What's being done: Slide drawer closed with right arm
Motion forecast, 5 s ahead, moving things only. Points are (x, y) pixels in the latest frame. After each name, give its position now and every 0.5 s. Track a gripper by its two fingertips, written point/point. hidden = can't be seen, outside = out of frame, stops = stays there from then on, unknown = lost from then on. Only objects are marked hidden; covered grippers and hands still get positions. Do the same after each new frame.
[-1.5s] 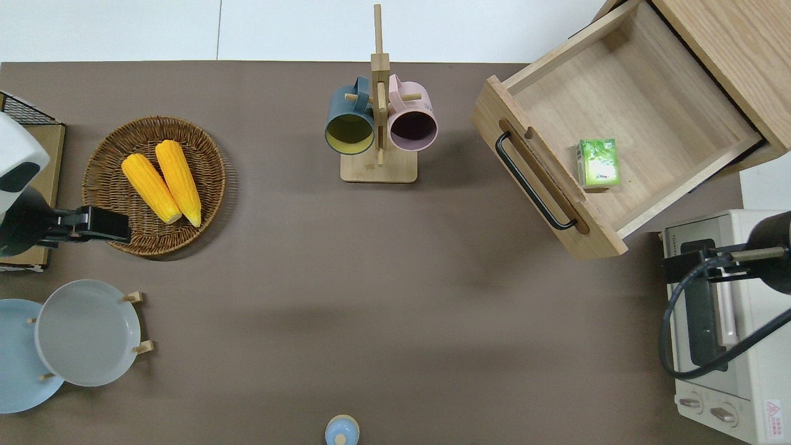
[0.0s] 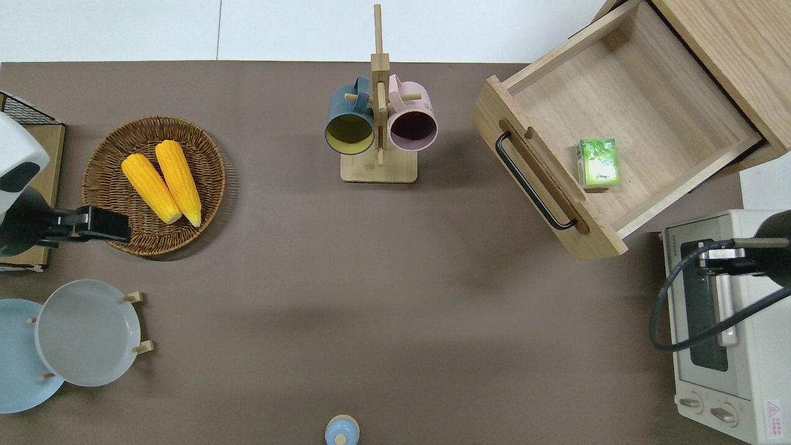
robot's right gripper: (711, 268)/(701, 267) (692, 268)/(691, 268) (649, 269)/(648, 268) (597, 257)/(597, 256) (547, 247)/(546, 247) (530, 233)/(529, 232) (517, 222)/(516, 222) (506, 217)/(506, 216) (503, 212)/(503, 212) (475, 222)/(475, 221) (501, 209)/(501, 209)

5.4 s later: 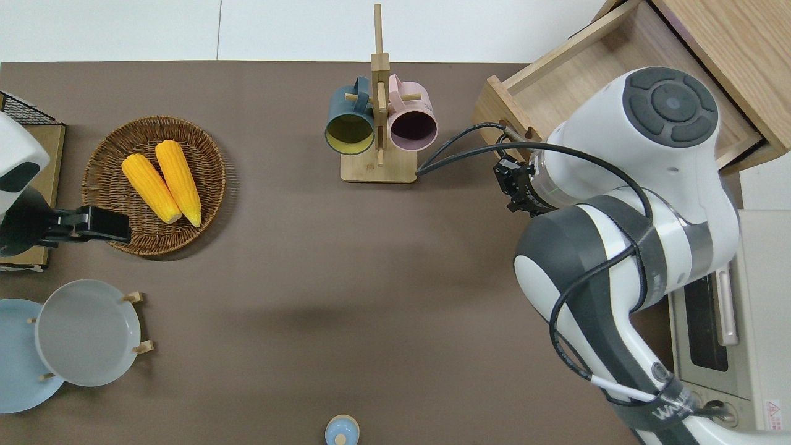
wooden drawer with black handle: (622, 126) (646, 110) (676, 90) (702, 73) (727, 56) (741, 46) (754, 38) stops
small green carton: hidden hidden hidden (671, 111) (694, 96) (706, 87) hidden hidden hidden hidden hidden
robot's right gripper: (515, 204)/(515, 203) (543, 194)/(543, 193) (575, 178)/(575, 178) (597, 168)/(596, 168) (632, 166)/(632, 166) (655, 164)/(655, 164) (680, 162)/(680, 161) (685, 162)/(685, 162) (616, 172)/(616, 171) (634, 202)/(619, 192) (705, 230)/(639, 210)

